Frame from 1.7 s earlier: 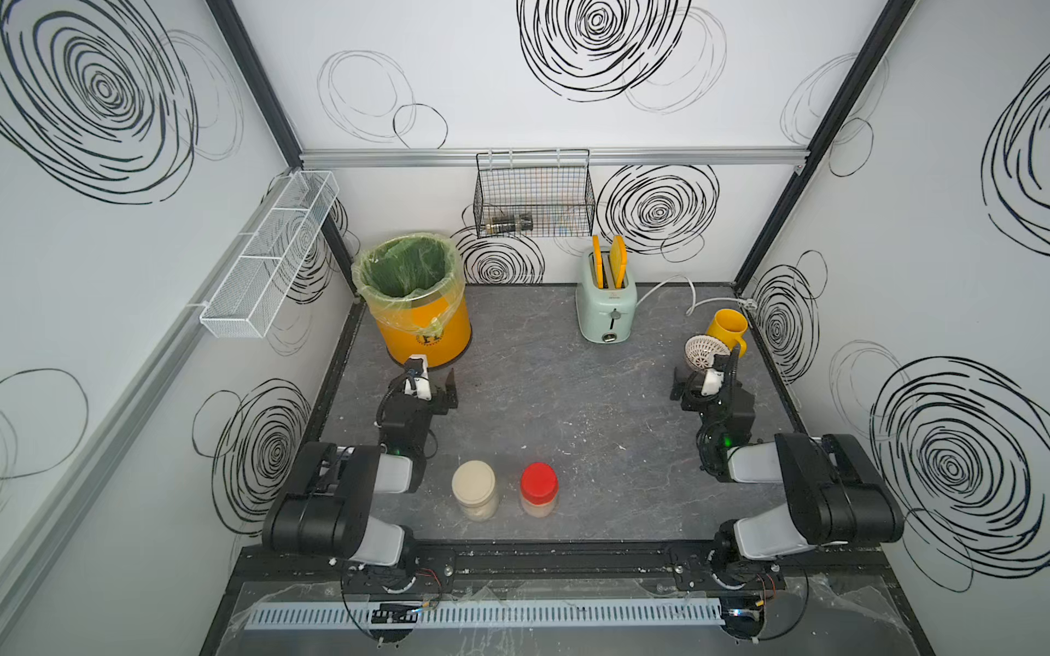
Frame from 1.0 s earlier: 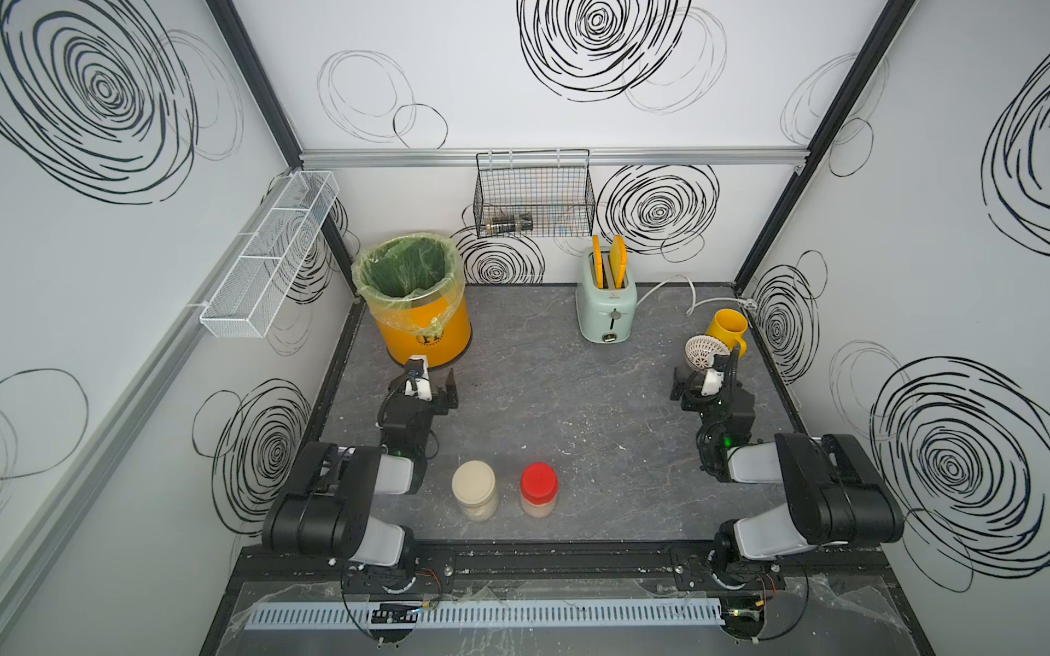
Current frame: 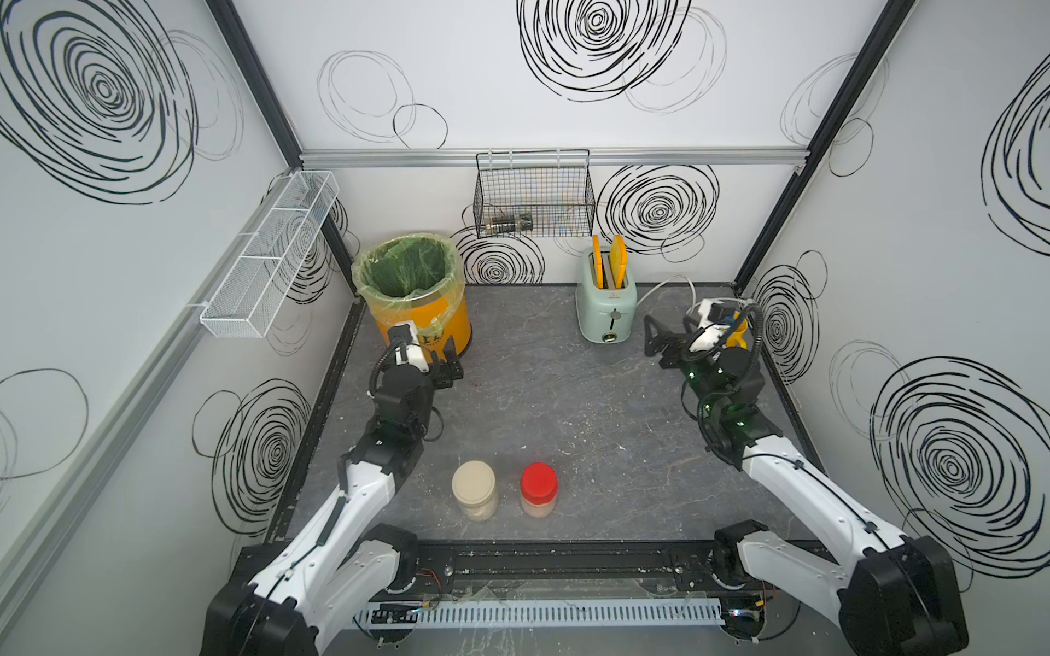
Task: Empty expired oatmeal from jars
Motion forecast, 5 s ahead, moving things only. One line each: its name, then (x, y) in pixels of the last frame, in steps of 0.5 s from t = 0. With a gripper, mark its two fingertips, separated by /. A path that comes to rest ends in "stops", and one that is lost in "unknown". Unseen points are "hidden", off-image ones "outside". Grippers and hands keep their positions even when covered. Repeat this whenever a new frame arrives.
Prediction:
robot's left gripper: (407, 346)/(451, 338) (389, 327)/(427, 310) (367, 292)/(402, 270) (357, 279)/(394, 259) (353, 286)/(386, 272) (363, 290)/(380, 283) (375, 292)/(386, 287) (405, 303)/(417, 300) (373, 274)/(413, 259) (377, 246)/(414, 230) (387, 247)/(420, 232)
robot's right gripper: (647, 317)/(684, 318) (578, 369)/(610, 355) (569, 376)/(600, 359) (565, 374)/(596, 358) (558, 376)/(589, 360) (558, 375)/(590, 360) (561, 369)/(593, 353) (545, 339)/(578, 325) (532, 333)/(563, 320) (523, 339)/(555, 322) (498, 343)/(526, 319)

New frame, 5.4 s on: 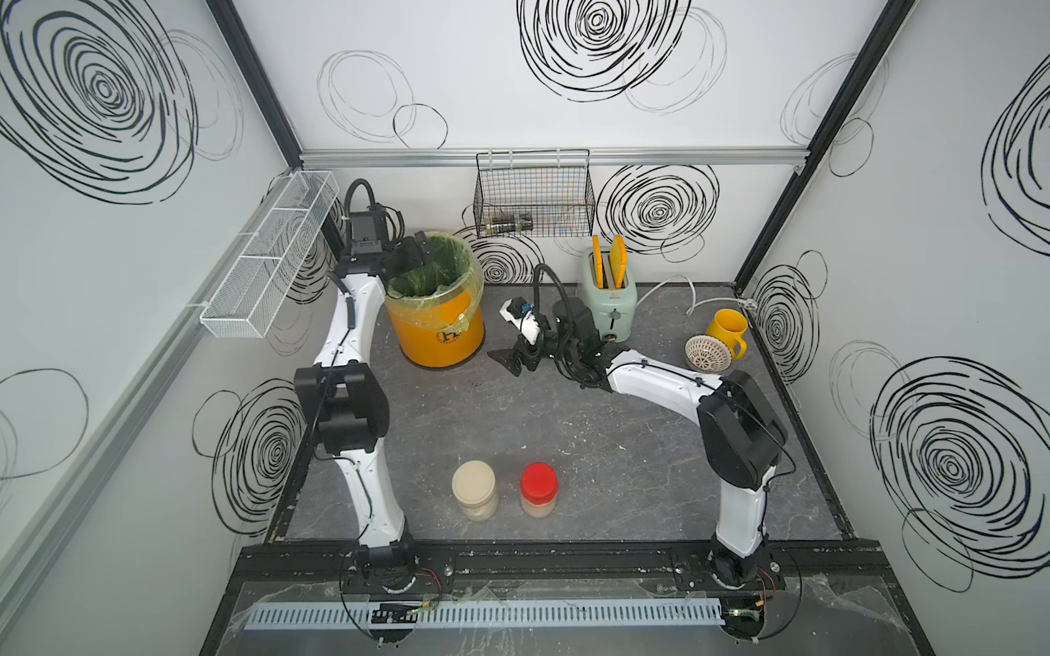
yellow bin with green liner: (433, 298) (433, 298) (433, 298) (433, 302) (434, 307) (432, 316) (456, 327) (494, 333) stops
robot's left gripper: (400, 259)/(435, 246) (411, 269)/(448, 260) (432, 255)/(469, 266) (463, 284)/(480, 292) (467, 286)/(475, 290) (472, 291)/(477, 292) (492, 302)/(496, 304) (541, 318)/(544, 320) (535, 285)/(563, 299) (492, 308)/(537, 328) (469, 400)/(510, 413)
robot's right gripper: (490, 352)/(510, 319) (497, 339)/(517, 307) (511, 333)/(532, 300) (526, 335)/(548, 303) (531, 334)/(554, 303) (543, 327)/(569, 297) (549, 326)/(577, 297) (556, 324)/(587, 296) (560, 324)/(591, 299) (564, 367)/(596, 336) (540, 503)/(559, 456)

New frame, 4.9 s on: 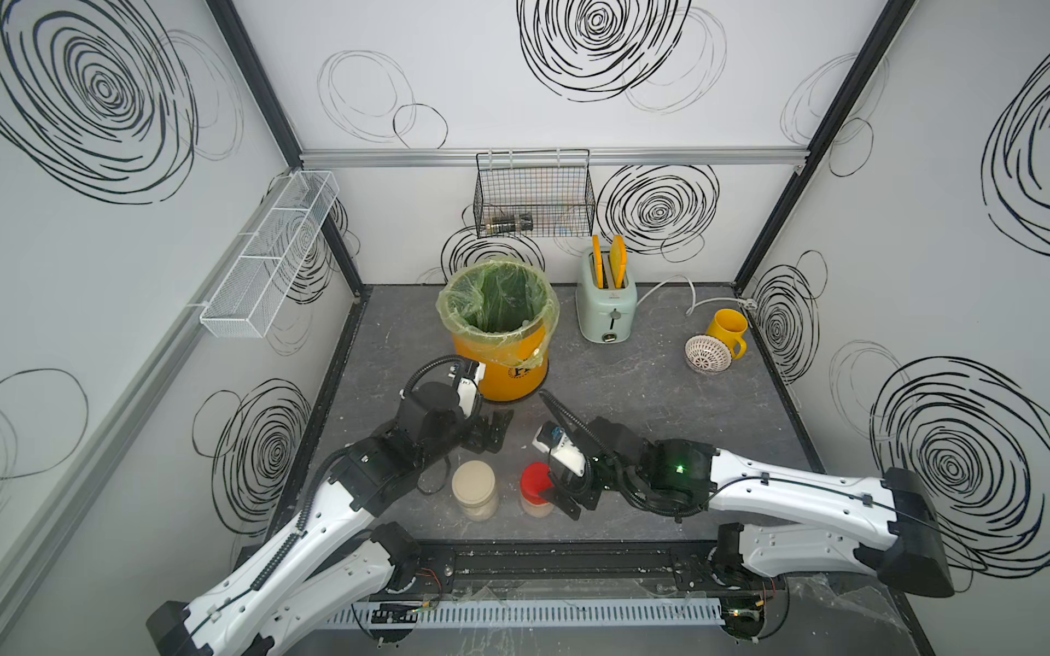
clear oatmeal jar: (538, 492) (538, 492) (538, 492) (539, 490) (557, 468) (585, 422) (582, 425) (577, 425) (570, 429) stops
red jar lid: (538, 482) (538, 482) (538, 482) (541, 475) (562, 453) (600, 406) (598, 404) (595, 402) (590, 407) stops
robot's left gripper: (470, 397)/(512, 412) (472, 401)/(511, 413) (475, 400)/(514, 413) (474, 395)/(513, 410) (477, 392)/(515, 410) (522, 425)/(548, 467) (552, 429)/(572, 476) (559, 418)/(582, 462) (558, 414)/(584, 456) stops
robot's right gripper: (541, 493)/(561, 447) (540, 503)/(562, 460) (530, 501)/(551, 458) (532, 491)/(548, 459) (547, 467)/(564, 443) (597, 405)/(618, 391) (591, 411)/(603, 393) (587, 410)/(596, 392) (585, 414)/(592, 396) (581, 418)/(587, 399) (579, 420)/(585, 399)

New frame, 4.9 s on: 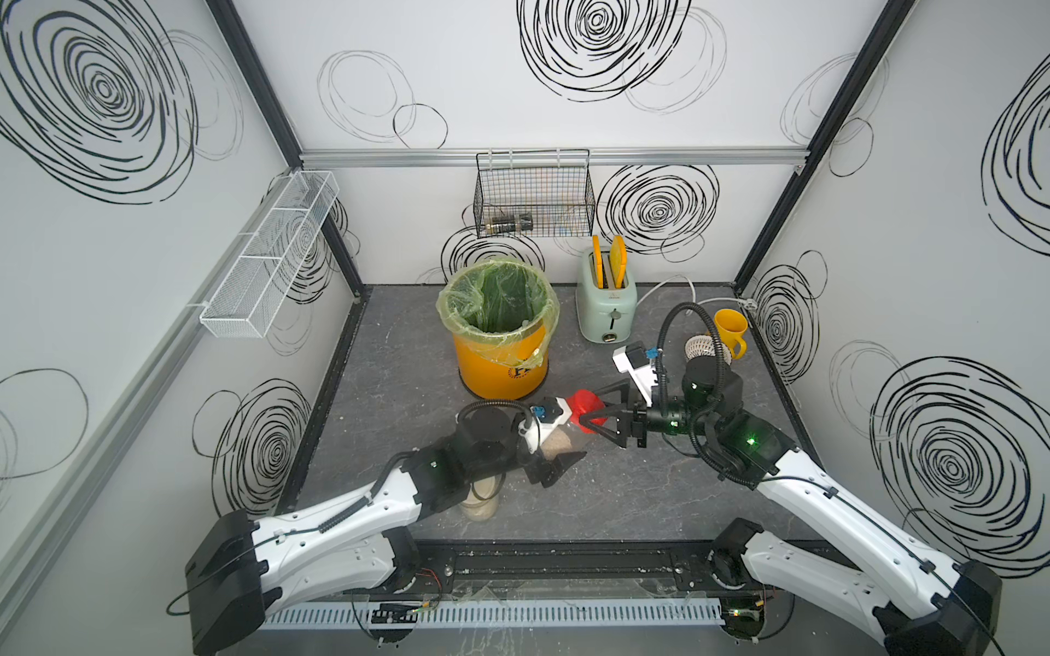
clear oatmeal jar: (564, 431) (561, 429) (557, 426) (555, 425) (553, 427) (550, 429) (550, 429) (550, 423) (551, 414) (550, 416) (550, 425)
robot's left gripper: (563, 415)/(584, 452) (557, 409)/(576, 444) (551, 402)/(572, 437) (550, 401)/(571, 436) (551, 403)/(572, 438) (556, 413)/(574, 452) (560, 414)/(576, 455) (550, 393)/(573, 429) (551, 387)/(574, 421) (550, 388)/(574, 422) (554, 398)/(575, 436)
robot's right gripper: (579, 420)/(585, 400) (581, 428)/(591, 399) (571, 403)/(592, 391) (563, 415)/(586, 403) (563, 409)/(580, 398) (568, 433)/(574, 406) (572, 457)/(573, 408) (588, 415)/(610, 384) (569, 395)/(598, 377) (562, 399)/(581, 385) (571, 425)/(576, 393)

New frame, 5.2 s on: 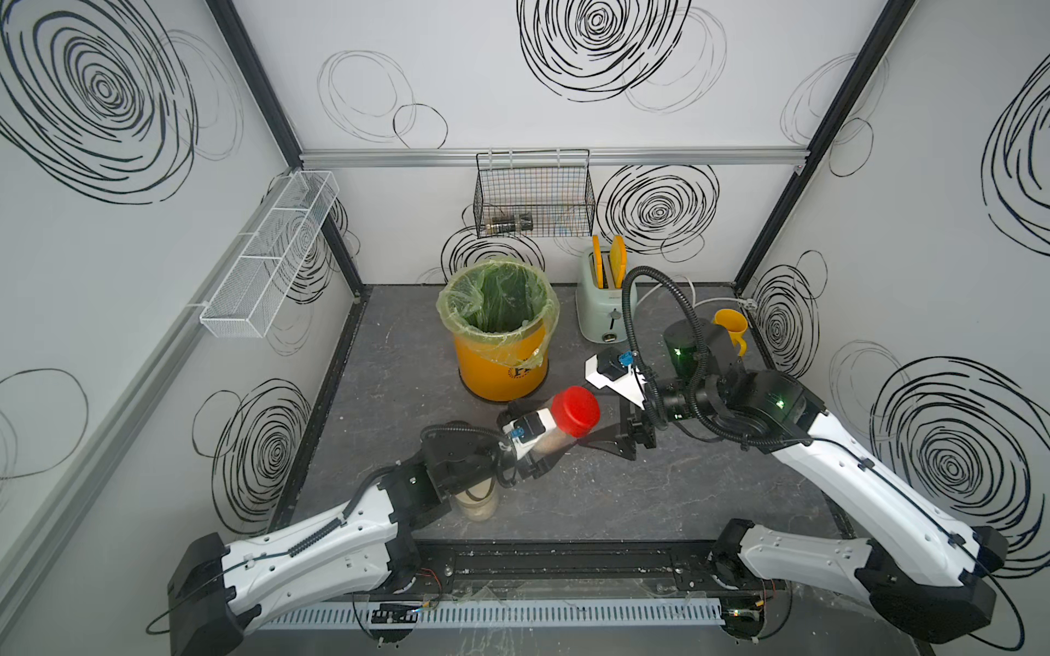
clear oatmeal jar: (551, 430) (549, 425) (549, 422) (550, 422) (550, 424) (552, 429) (558, 431) (555, 418) (546, 407) (538, 409) (536, 410)
red jar lid: (574, 412) (573, 405) (575, 403) (576, 402) (576, 406) (580, 412) (593, 414) (603, 482) (610, 497) stops
robot's left gripper: (556, 401)/(576, 440) (552, 395)/(573, 434) (552, 392)/(575, 428) (552, 391)/(575, 427) (551, 394)/(574, 430) (558, 406)/(578, 445) (560, 412)/(577, 455) (552, 400)/(572, 440) (536, 388)/(561, 423) (532, 391)/(557, 426) (529, 392)/(554, 427)
robot's right gripper: (578, 441)/(580, 393) (599, 406)/(617, 364) (578, 395)/(603, 370) (561, 412)/(586, 389) (563, 415)/(582, 395) (573, 434)/(577, 400) (586, 442)/(582, 402) (605, 425)/(612, 373) (632, 425)/(660, 417) (597, 493)/(636, 479) (595, 501)/(632, 490)

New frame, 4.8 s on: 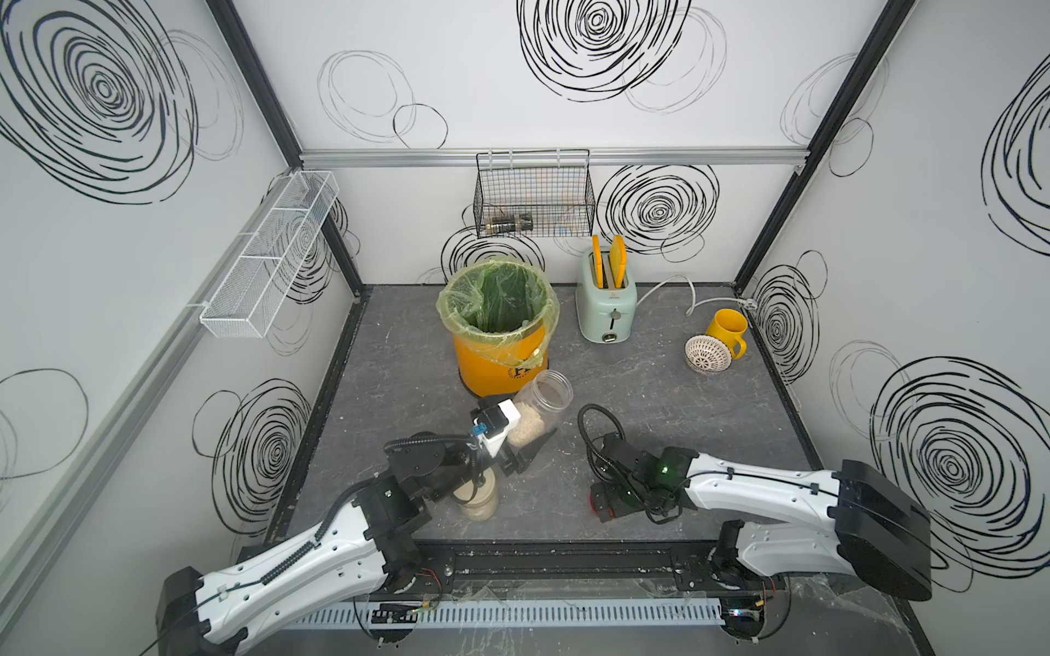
clear oatmeal jar: (536, 410) (536, 410) (535, 408) (536, 399) (550, 403) (552, 403) (556, 398) (568, 413) (568, 422) (565, 423) (556, 426)
robot's left gripper: (529, 391)/(555, 427) (529, 392)/(554, 428) (528, 392)/(554, 426) (534, 383)/(559, 416) (550, 390)/(572, 426) (556, 393)/(577, 431) (550, 386)/(578, 432) (513, 371)/(547, 406) (524, 381)/(554, 390) (530, 400)/(558, 411) (535, 409)/(548, 415)
robot's right gripper: (596, 505)/(636, 493) (605, 480)/(640, 477) (607, 444)/(641, 443) (603, 414)/(618, 383) (558, 435)/(563, 385) (545, 426)/(550, 385) (544, 412)/(552, 379) (559, 417)/(573, 389) (551, 437)/(564, 402) (546, 436)/(560, 402) (538, 444)/(551, 408)

